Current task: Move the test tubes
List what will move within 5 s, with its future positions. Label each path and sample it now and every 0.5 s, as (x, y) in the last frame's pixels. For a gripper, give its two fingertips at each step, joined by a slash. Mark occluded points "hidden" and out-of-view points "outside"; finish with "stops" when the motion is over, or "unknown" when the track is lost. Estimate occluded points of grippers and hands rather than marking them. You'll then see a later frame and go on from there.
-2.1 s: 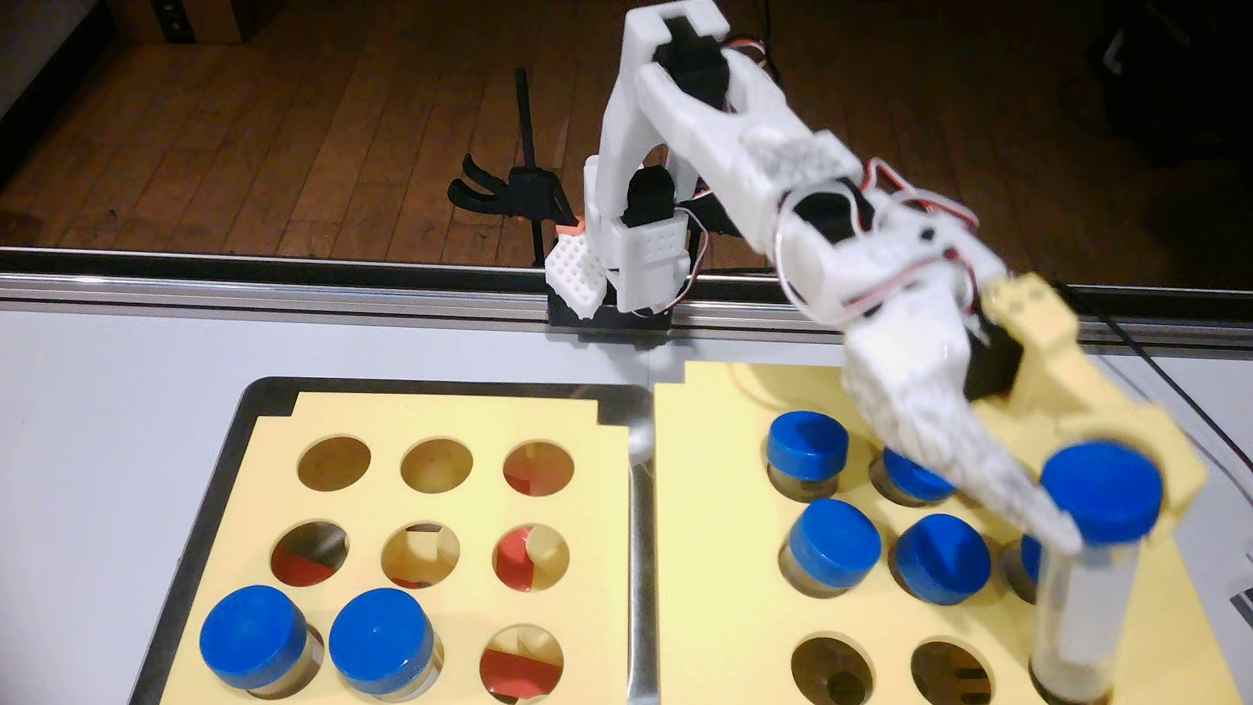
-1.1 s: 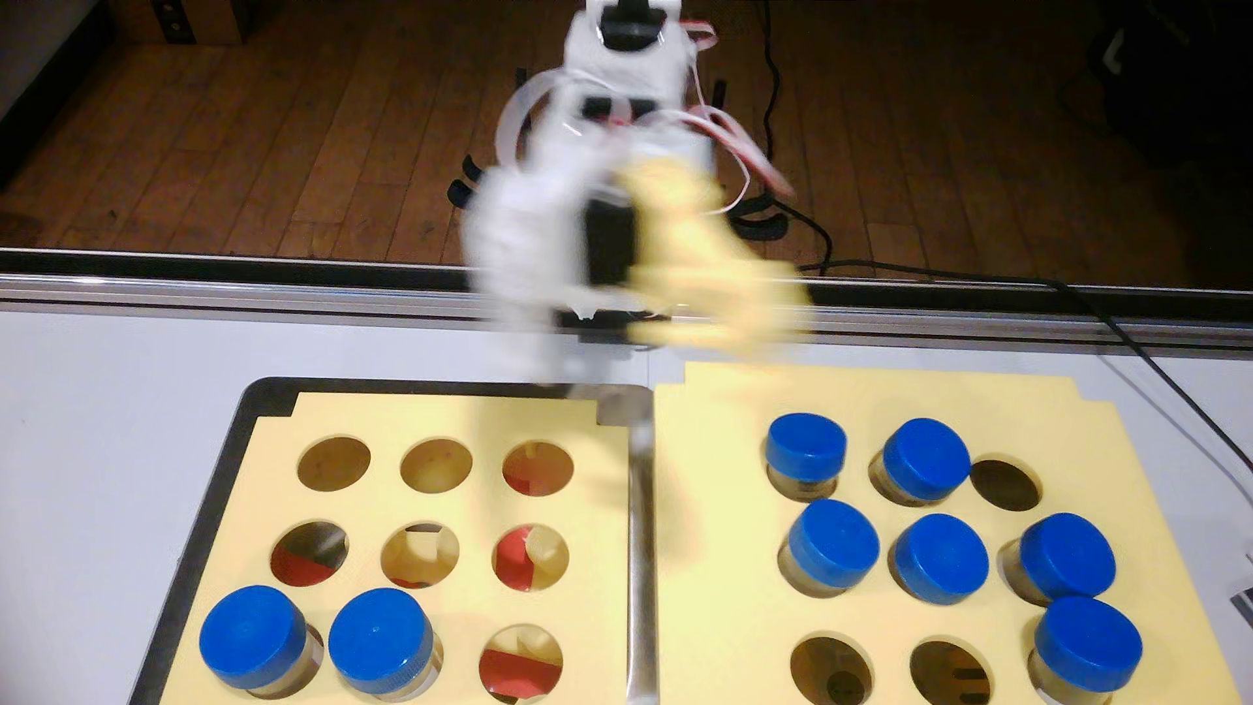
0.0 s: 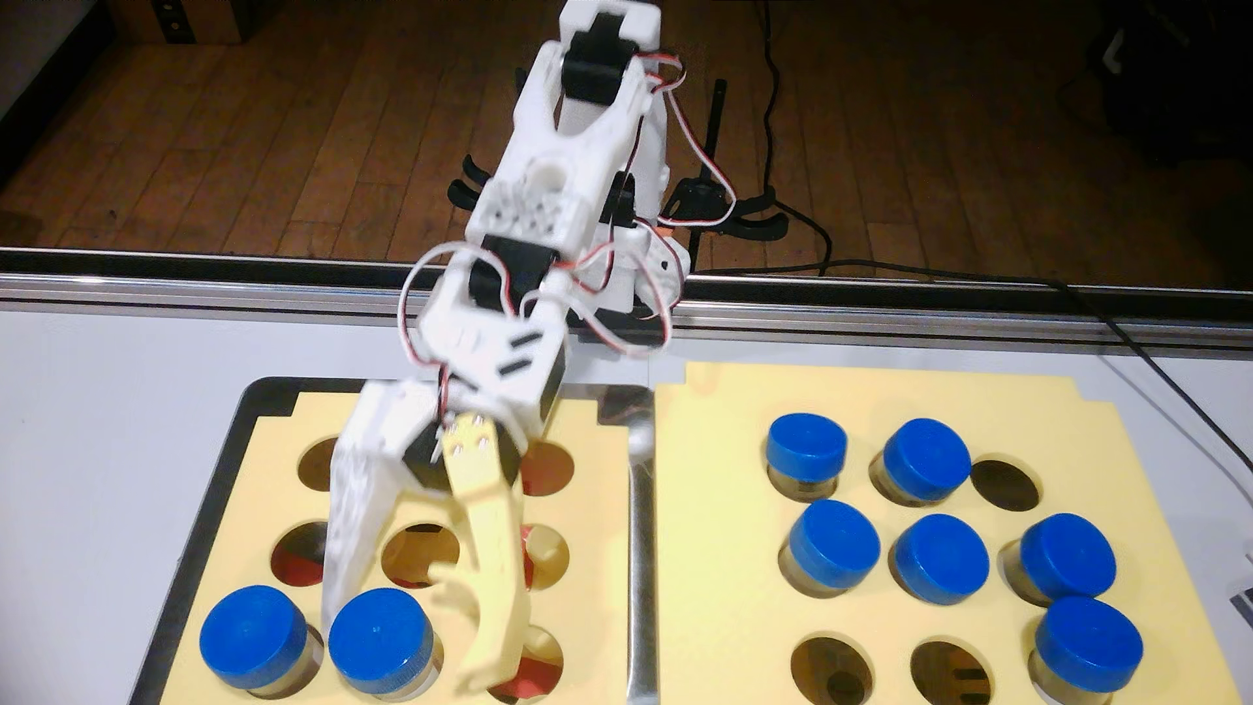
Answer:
clear test tube with blue cap: (386, 646) (376, 548) (497, 339) (909, 498) (985, 604) (978, 650) stops
clear test tube with blue cap: (260, 642) (260, 642) (260, 642) (260, 642) (260, 642) (260, 642) (260, 642) (260, 642) (258, 638) (234, 557) (454, 218)
white and yellow gripper: (329, 621)/(464, 687) (302, 521)/(381, 564) (409, 240)/(520, 262) (878, 461)/(980, 451) (963, 601)/(1053, 603) (949, 674)/(1072, 646) (324, 397)/(455, 394) (253, 533)/(353, 601) (197, 635)/(269, 695) (140, 491)/(221, 545) (363, 40)/(474, 75)

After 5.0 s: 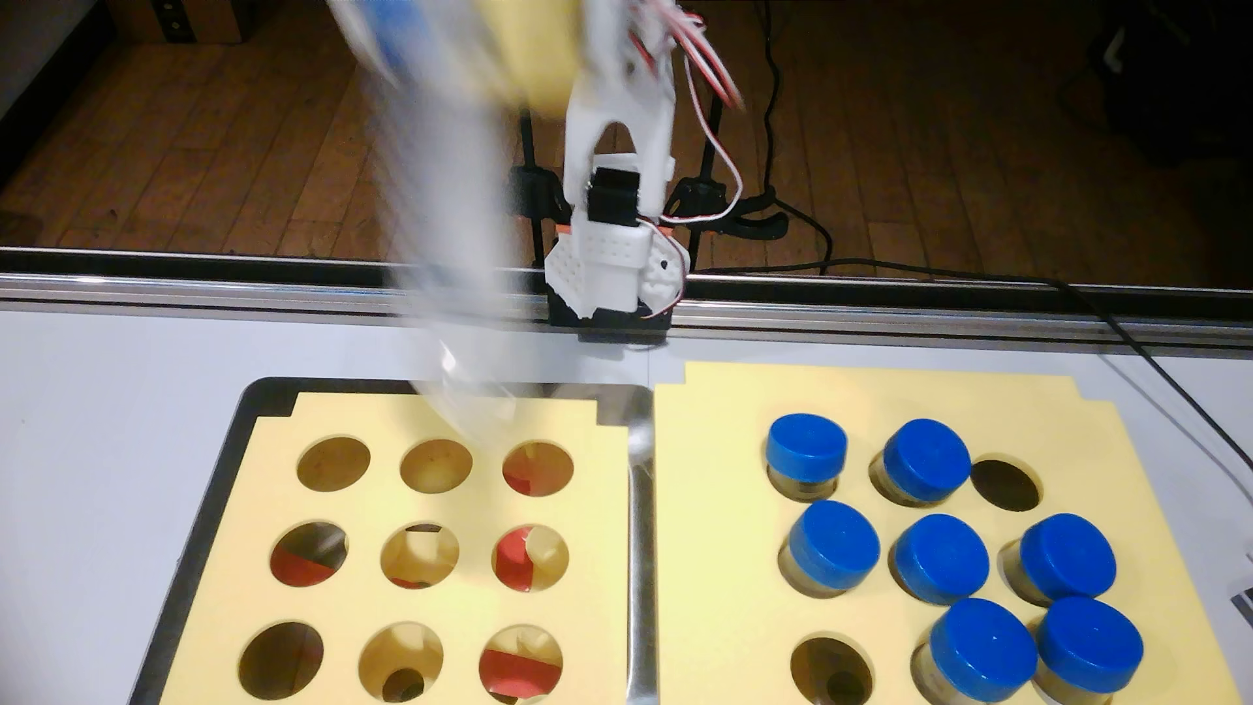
clear test tube with blue cap: (441, 204) (642, 417) (844, 631) (846, 654) stops
white and yellow gripper: (348, 20)/(460, 55) (575, 334)/(671, 356) (801, 648)/(881, 658) (718, 660)/(916, 652) (372, 0)/(407, 6) (454, 173)/(488, 180) (536, 345)/(569, 355) (558, 382)/(585, 393) stops

